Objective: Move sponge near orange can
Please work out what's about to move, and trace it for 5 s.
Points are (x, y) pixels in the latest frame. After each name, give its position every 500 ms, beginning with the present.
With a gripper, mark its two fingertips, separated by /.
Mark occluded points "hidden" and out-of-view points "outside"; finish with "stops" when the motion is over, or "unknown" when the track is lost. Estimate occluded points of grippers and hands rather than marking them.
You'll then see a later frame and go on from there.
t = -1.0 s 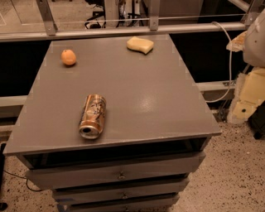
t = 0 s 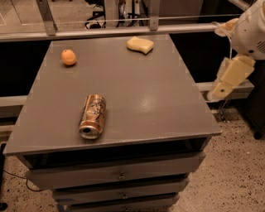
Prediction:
robot gripper: (211, 99)/(216, 31) (191, 73)/(206, 19) (184, 64)/(202, 16) (178, 62)/(196, 17) (160, 58)/(180, 22) (143, 55)/(164, 27) (131, 53)/(152, 30) (130, 54)/(148, 32) (132, 55)/(148, 34) (134, 53)/(146, 36) (136, 51)/(145, 39)

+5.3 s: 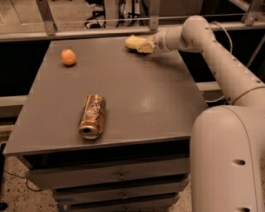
yellow sponge: (137, 44) (133, 44) (128, 43) (125, 54) (126, 66) (126, 76) (126, 84) (126, 87) (126, 88) (127, 90) (127, 91)
robot gripper: (137, 49)/(143, 40) (134, 49)/(140, 39) (130, 49)/(137, 37) (128, 60)/(134, 46) (129, 72)/(133, 57) (129, 82)/(132, 66) (129, 91)/(130, 74) (129, 94)/(130, 76) (129, 96)/(130, 75) (136, 106)/(137, 65) (150, 101)/(154, 56)

